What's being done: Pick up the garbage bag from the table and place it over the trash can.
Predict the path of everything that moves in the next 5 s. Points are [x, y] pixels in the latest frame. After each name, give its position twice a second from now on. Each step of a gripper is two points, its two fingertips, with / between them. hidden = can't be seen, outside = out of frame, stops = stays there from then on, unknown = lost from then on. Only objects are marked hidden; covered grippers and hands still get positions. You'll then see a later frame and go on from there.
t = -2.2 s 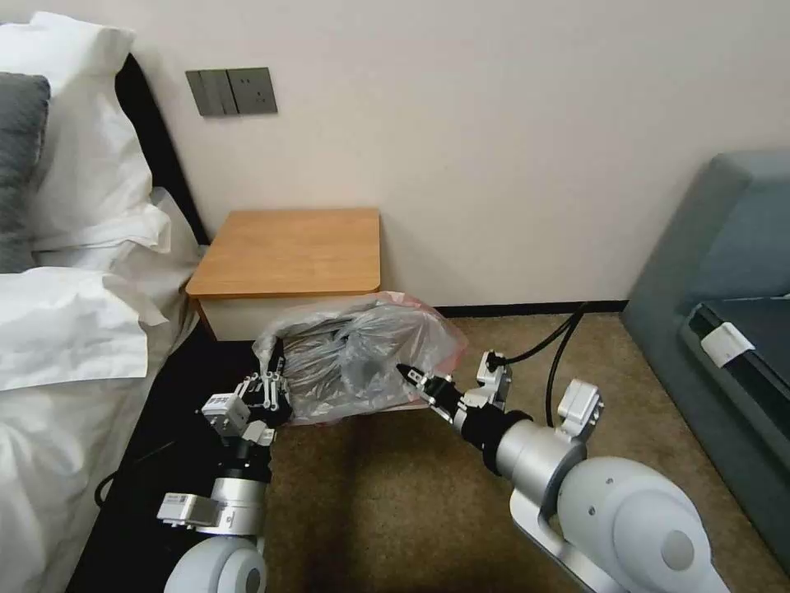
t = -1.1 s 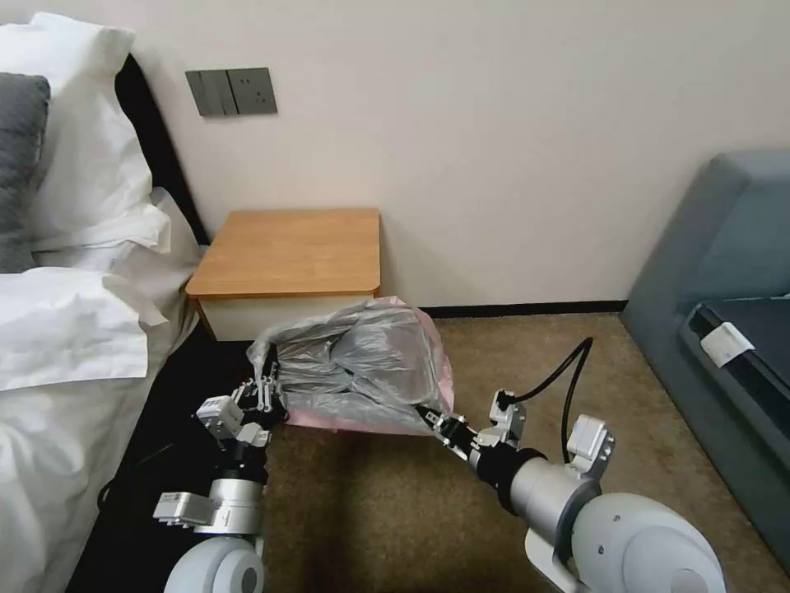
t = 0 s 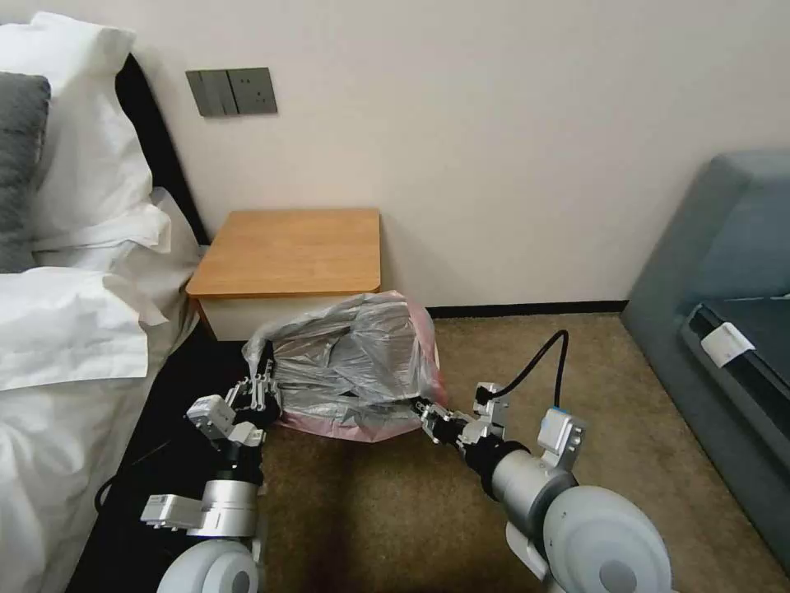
gray plastic garbage bag: [349, 366] [352, 363] [358, 361] [360, 361] [358, 368] [354, 370] [359, 371] [365, 367] [369, 364] [372, 366] [374, 368]
beige trash can: [344, 368] [348, 367] [355, 366] [359, 367] [356, 373] [353, 374] [358, 374] [363, 371] [366, 370] stops
robot's left gripper: [263, 343]/[268, 341] [265, 343]/[270, 342] [268, 347]/[273, 346] [275, 351]/[279, 350] [272, 362]/[276, 361] [268, 365]/[272, 364] [279, 364]/[283, 362] [283, 360]/[286, 358] [284, 357]/[288, 355] stops
robot's right gripper: [428, 402]/[414, 397] [472, 404]/[430, 388] [498, 401]/[448, 380] [486, 384]/[438, 373] [491, 388]/[439, 378] [495, 386]/[442, 381] [468, 339]/[426, 332] [467, 340]/[433, 333] [464, 336]/[439, 328] [456, 328]/[448, 325] [455, 321]/[455, 321]

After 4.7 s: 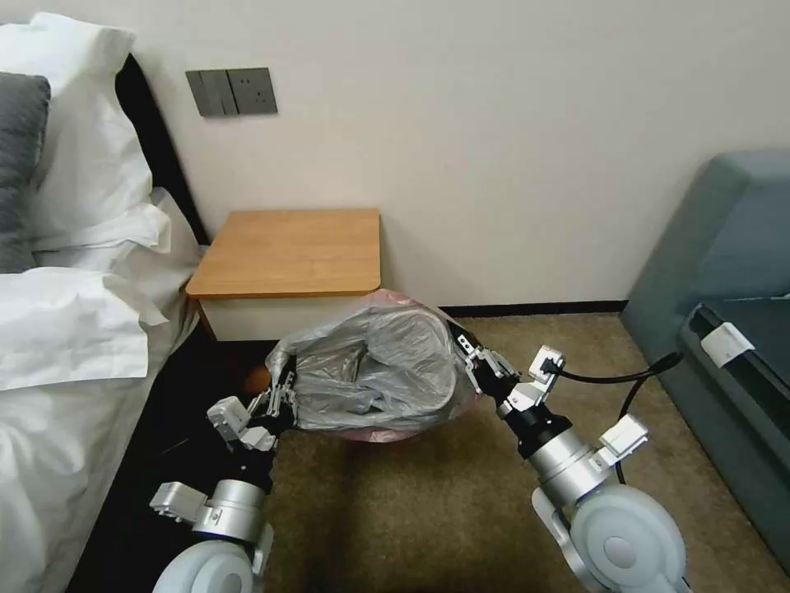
gray plastic garbage bag: [374, 367] [374, 369] [373, 371] [373, 373] [370, 371] [370, 387] stops
beige trash can: [370, 372] [371, 373] [371, 374] [372, 376] [368, 374] [369, 389] stops
robot's left gripper: [289, 357]/[292, 356] [294, 356]/[297, 355] [298, 354]/[301, 353] [295, 356]/[298, 355] [291, 359]/[294, 357] [299, 365]/[304, 364] [298, 360]/[303, 360] [297, 357]/[302, 356] [297, 352]/[302, 352] [300, 347]/[305, 347] [302, 345]/[308, 345]
robot's right gripper: [454, 324]/[452, 323] [461, 325]/[461, 325] [464, 328]/[463, 328] [462, 337]/[456, 334] [502, 339]/[474, 333] [453, 316]/[405, 360] [376, 367]/[364, 398] [335, 384]/[335, 384] [339, 382]/[339, 382] [346, 380]/[346, 380] [344, 371]/[344, 371]

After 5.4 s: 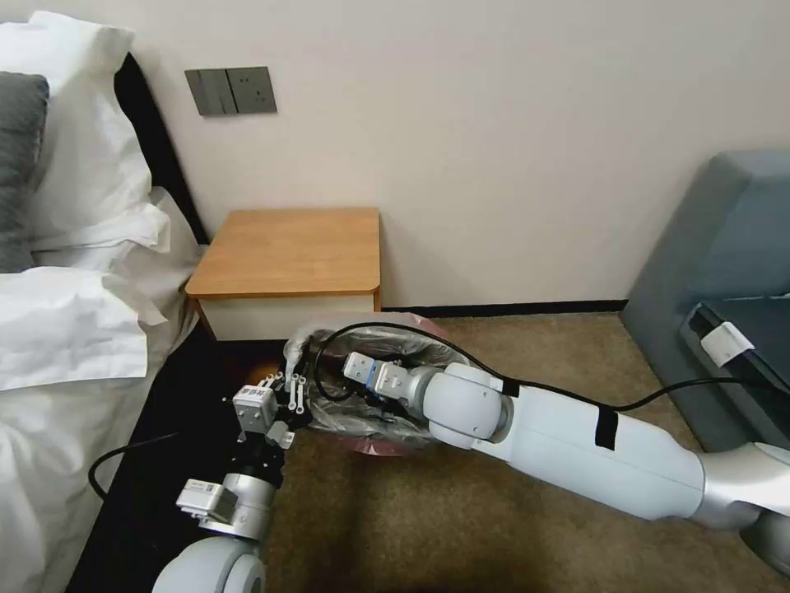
gray plastic garbage bag: [372, 384] [367, 389] [362, 393] [364, 423] [378, 445] [394, 465] [395, 467] [394, 460] stops
beige trash can: [372, 388] [367, 392] [362, 397] [363, 427] [377, 448] [393, 468] stops
robot's left gripper: [301, 341]/[307, 342] [294, 346]/[300, 346] [289, 367]/[294, 366] [292, 402]/[297, 401] [310, 419]/[314, 418] [326, 438]/[330, 437] [327, 445]/[331, 444] [308, 437]/[337, 434] [273, 422]/[327, 419] [244, 387]/[305, 387] [232, 414]/[297, 412]
robot's right gripper: [349, 367]/[349, 367] [346, 365]/[346, 365] [368, 356]/[368, 356] [475, 316]/[470, 319] [531, 335]/[485, 344] [568, 331]/[496, 341] [569, 334]/[497, 341] [567, 338]/[495, 345] [569, 346]/[497, 351] [622, 401]/[554, 401] [660, 430]/[590, 425]

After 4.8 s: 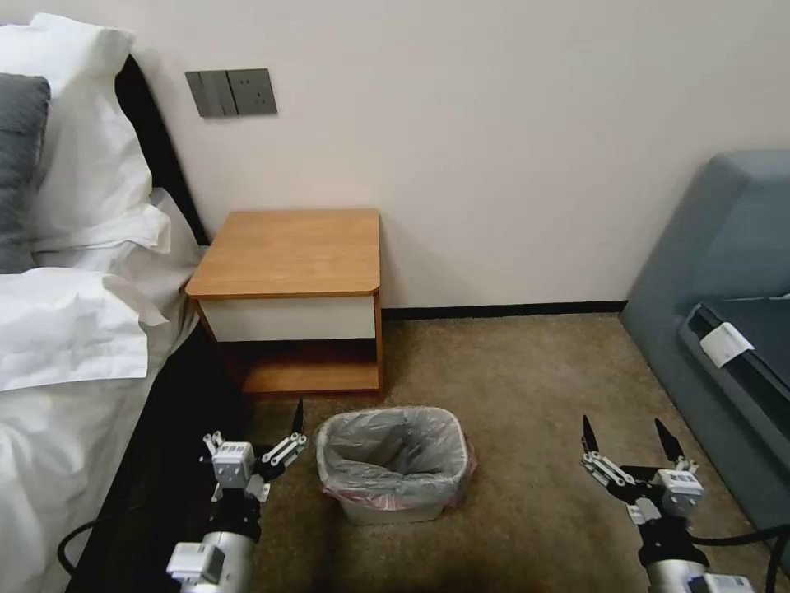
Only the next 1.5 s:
robot's left gripper: [237, 400]/[301, 400] [218, 438]/[286, 435] [192, 456]/[263, 449] unknown

